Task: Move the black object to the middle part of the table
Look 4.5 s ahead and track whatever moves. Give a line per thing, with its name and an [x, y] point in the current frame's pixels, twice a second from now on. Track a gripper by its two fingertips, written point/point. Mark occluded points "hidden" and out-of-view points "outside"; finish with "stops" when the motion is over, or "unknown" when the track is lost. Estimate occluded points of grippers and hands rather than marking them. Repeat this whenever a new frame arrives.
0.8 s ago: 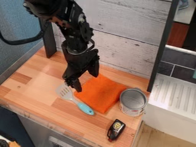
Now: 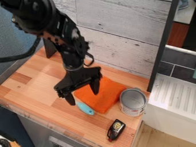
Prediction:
small black bottle with red cap: [116, 130] [116, 130] [116, 130] [117, 130] [111, 121] [96, 98] [81, 76] [73, 74] [65, 75] [65, 75]
black robot gripper: [73, 105]/[96, 94] [87, 119]/[112, 121] [98, 129]/[123, 137] [105, 132]/[124, 138] [103, 126]/[118, 129] [89, 105]/[104, 105] [75, 84]/[89, 81] [68, 82]/[81, 79] [60, 83]/[72, 79] [57, 85]/[74, 79]

